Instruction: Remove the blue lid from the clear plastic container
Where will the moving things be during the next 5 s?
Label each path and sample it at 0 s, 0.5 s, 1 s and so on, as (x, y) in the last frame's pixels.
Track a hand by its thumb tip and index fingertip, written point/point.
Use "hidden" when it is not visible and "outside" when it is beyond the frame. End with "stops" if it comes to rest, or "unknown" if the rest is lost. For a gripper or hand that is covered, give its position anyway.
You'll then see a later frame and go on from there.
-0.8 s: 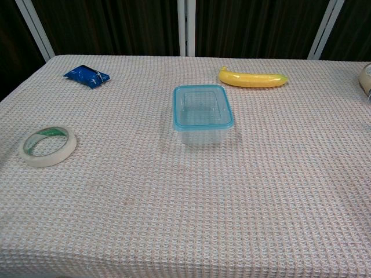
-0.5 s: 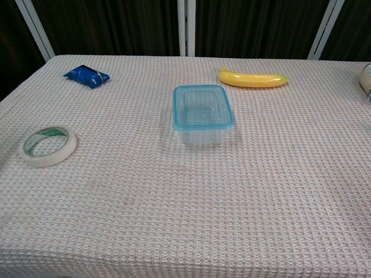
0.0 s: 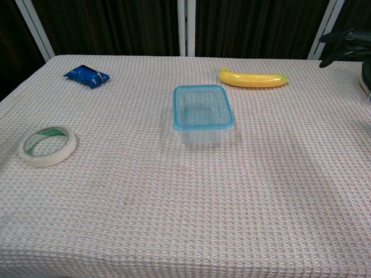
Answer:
blue plastic lid: (202, 107) (202, 107) (181, 109) (169, 118) (169, 118) (169, 118) (169, 118) (189, 118) (206, 120) (212, 125) (212, 126)
clear plastic container: (202, 115) (202, 115) (181, 117) (169, 126) (169, 126) (169, 126) (169, 126) (188, 126) (205, 128) (211, 133) (211, 133)
left robot hand: outside outside outside outside (75, 132)/(123, 65) (131, 144)/(174, 90) (141, 139)/(177, 91) (163, 141)/(193, 94) (182, 144)/(207, 99) (190, 149)/(212, 104) (190, 151)/(212, 105)
right robot hand: (365, 65)/(321, 66) (263, 72)/(239, 85) (208, 82)/(190, 96) (205, 82)/(187, 94) (296, 56)/(284, 21) (333, 65)/(315, 27) (336, 75)/(319, 39) (308, 111)/(291, 82) (278, 143)/(260, 117) (246, 158)/(221, 119) (242, 158)/(216, 120)

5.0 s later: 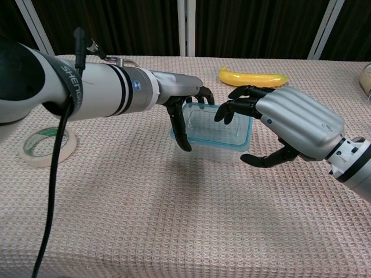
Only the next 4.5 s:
blue plastic lid: (212, 126) (211, 125) (212, 124) (214, 122) (214, 120) (209, 116) (205, 107) (221, 75) (254, 60) (277, 87)
left robot hand: (190, 151)/(212, 105) (189, 152)/(211, 107) (189, 154)/(211, 108) (191, 155)/(214, 109) (191, 156)/(216, 109) (178, 157)/(211, 105) (161, 149)/(199, 93) (125, 122)/(159, 62) (94, 102)/(123, 39) outside
right robot hand: (242, 158)/(216, 120) (239, 153)/(215, 116) (237, 147)/(217, 112) (240, 140)/(222, 108) (241, 130)/(225, 104) (239, 121)/(230, 106) (237, 103)/(234, 97) (249, 66)/(251, 57) (280, 49)/(280, 25) (304, 72)/(292, 25)

